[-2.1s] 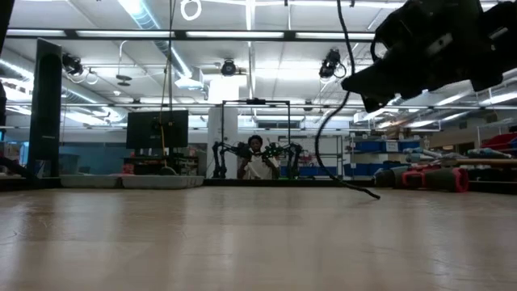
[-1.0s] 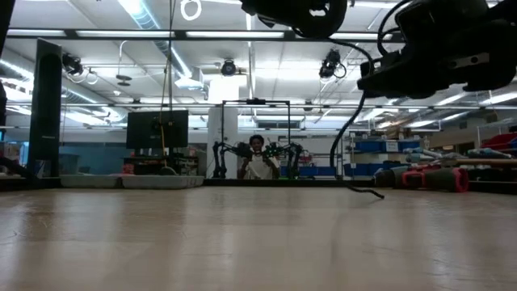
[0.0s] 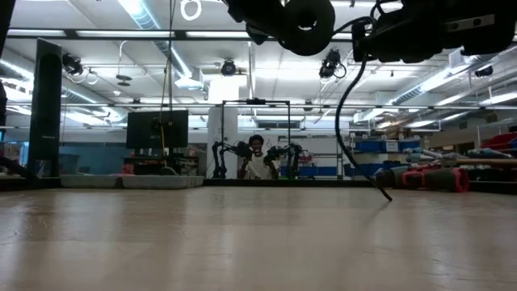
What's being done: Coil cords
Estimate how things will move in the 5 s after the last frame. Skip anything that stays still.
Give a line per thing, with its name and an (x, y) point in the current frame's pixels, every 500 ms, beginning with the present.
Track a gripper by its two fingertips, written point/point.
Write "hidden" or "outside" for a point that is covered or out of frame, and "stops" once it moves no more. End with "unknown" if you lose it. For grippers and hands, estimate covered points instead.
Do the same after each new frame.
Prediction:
black spool: (305, 25) (301, 27) (301, 28) (301, 28) (299, 27) (311, 12) (327, 0) hidden hidden hidden (331, 16)
black cord: (346, 95) (327, 97) (317, 90) (307, 82) (290, 74) (279, 68) (272, 63) (302, 69) (330, 65) (325, 63) (355, 89)
robot's left gripper: (300, 39)/(300, 39) (293, 40)/(293, 40) (293, 40)/(293, 40) (293, 40)/(293, 40) (290, 39)/(290, 39) (307, 22)/(307, 22) outside outside outside outside (332, 30)/(332, 30)
robot's right gripper: (364, 46)/(364, 46) (347, 55)/(347, 55) (338, 55)/(338, 55) (334, 43)/(334, 43) (334, 19)/(334, 19) outside outside outside outside outside/(322, 1) (339, 33)/(335, 37)

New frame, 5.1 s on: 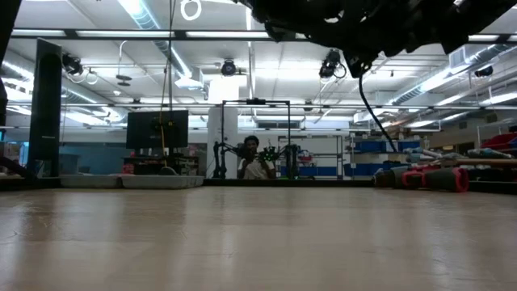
black spool: (331, 16) (327, 46) (325, 58) (325, 58) (326, 57) (326, 56) (323, 59) (319, 60) (326, 45) (344, 23) (362, 0)
black cord: (363, 95) (418, 99) (437, 107) (433, 116) (428, 125) (431, 125) (441, 110) (415, 85) (362, 72) (346, 72) (330, 71)
robot's left gripper: (328, 37)/(328, 37) (316, 72)/(316, 72) (318, 71)/(318, 71) (318, 71)/(318, 71) (317, 72)/(317, 72) (318, 71)/(318, 71) (315, 74)/(315, 74) (308, 76)/(308, 76) (310, 49)/(310, 49) (338, 18)/(338, 18) (360, 8)/(360, 8)
robot's right gripper: (340, 35)/(336, 40) (385, 70)/(380, 77) (418, 59)/(411, 71) (426, 100)/(421, 108) (440, 127)/(434, 136) (433, 134)/(429, 141) (453, 125)/(452, 125) (415, 70)/(414, 70) (362, 17)/(362, 17) (330, 3)/(330, 3) outside

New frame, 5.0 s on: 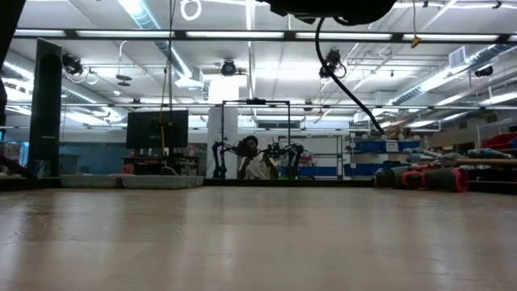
black spool: (362, 0) hidden hidden hidden hidden (352, 6) (352, 48) (356, 51) (359, 47) (367, 32) (370, 24)
black cord: (330, 71) (350, 71) (370, 71) (364, 66) (376, 97) (376, 133) (308, 103) (344, 123) (354, 131) (369, 124) (375, 120)
robot's left gripper: (360, 8)/(360, 8) outside outside outside outside (349, 23)/(349, 23) (348, 68)/(348, 68) (349, 71)/(349, 71) (352, 68)/(352, 68) (364, 49)/(364, 49) (369, 39)/(369, 38)
robot's right gripper: outside outside outside outside (347, 18)/(347, 19) (365, 75)/(363, 78) (387, 129)/(383, 135) (379, 124)/(375, 131) (377, 135)/(371, 138) (379, 152)/(366, 153) (373, 182)/(361, 171)

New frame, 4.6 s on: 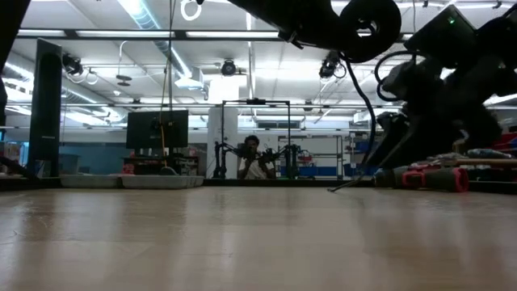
black spool: (368, 29) (371, 23) (368, 25) (360, 32) (344, 49) (323, 65) (311, 75) (328, 59) (347, 31) (358, 7) (357, 4)
black cord: (373, 123) (375, 119) (373, 124) (376, 134) (387, 128) (377, 94) (379, 66) (355, 42) (313, 51) (300, 59) (306, 62)
robot's left gripper: (364, 48)/(364, 48) (370, 37)/(370, 37) (366, 44)/(366, 44) (356, 48)/(356, 48) (335, 68)/(335, 68) (311, 84)/(311, 84) (294, 95)/(294, 95) (315, 79)/(315, 79) (334, 53)/(334, 53) (356, 19)/(356, 19) (360, 23)/(360, 23)
robot's right gripper: (382, 165)/(370, 162) (367, 183)/(356, 171) (367, 187)/(363, 182) (385, 195)/(385, 195) (416, 156)/(415, 156) (407, 108)/(406, 108) (402, 59)/(401, 59) (364, 3)/(364, 3) (327, 14)/(326, 14) (320, 21)/(320, 21) (332, 17)/(332, 18)

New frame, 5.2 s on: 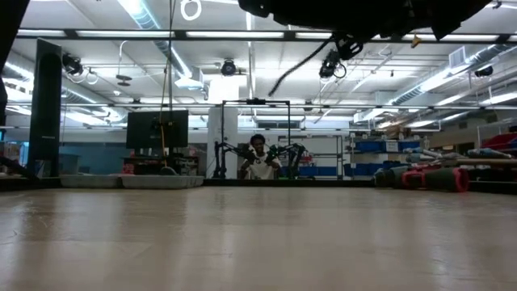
black spool: (355, 4) (355, 9) (354, 19) (347, 43) (340, 67) (326, 95) (316, 111) (314, 113) (314, 77) (332, 14) (335, 0)
black cord: (307, 60) (308, 57) (313, 56) (336, 67) (359, 79) (365, 123) (403, 140) (373, 193) (347, 195) (348, 145) (350, 125)
robot's left gripper: (359, 28)/(359, 28) (350, 46)/(350, 46) (362, 11)/(362, 11) outside (345, 68)/(345, 68) (324, 106)/(324, 106) (305, 129)/(305, 129) (305, 129)/(305, 129) (293, 103)/(293, 103) (323, 23)/(323, 23) (329, 16)/(329, 16)
robot's right gripper: (337, 12)/(336, 13) (341, 16)/(340, 17) (337, 14)/(337, 14) outside (337, 47)/(337, 48) (352, 97)/(351, 100) (450, 143)/(449, 146) (441, 119)/(435, 126) (382, 118)/(377, 127) (358, 119)/(350, 128) (335, 81)/(327, 90)

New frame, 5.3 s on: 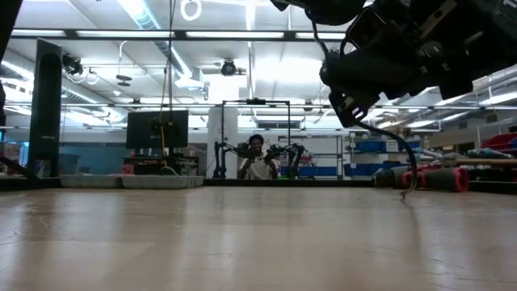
black spool: (334, 0) (339, 0) (339, 0) (337, 1) (330, 6) (322, 15) (321, 16) (320, 16) (319, 16) (321, 11) (323, 2)
black cord: (351, 120) (354, 114) (346, 117) (342, 124) (333, 130) (320, 133) (317, 133) (319, 132) (321, 131) (310, 121) (288, 105)
robot's left gripper: (331, 13)/(331, 13) (338, 10)/(338, 10) (337, 12)/(337, 12) (334, 12)/(334, 12) (318, 26)/(318, 26) (314, 33)/(314, 33) (314, 34)/(314, 34) (315, 32)/(315, 32) (314, 32)/(314, 32) (316, 19)/(318, 12) outside
robot's right gripper: (331, 68)/(323, 78) (331, 72)/(323, 81) (329, 83)/(322, 91) (356, 117)/(349, 125) (360, 40)/(354, 48) (358, 22)/(349, 33) (354, 15)/(347, 24) (331, 2)/(324, 11) (326, 9)/(325, 10) (331, 12)/(330, 13) (343, 8)/(343, 9)

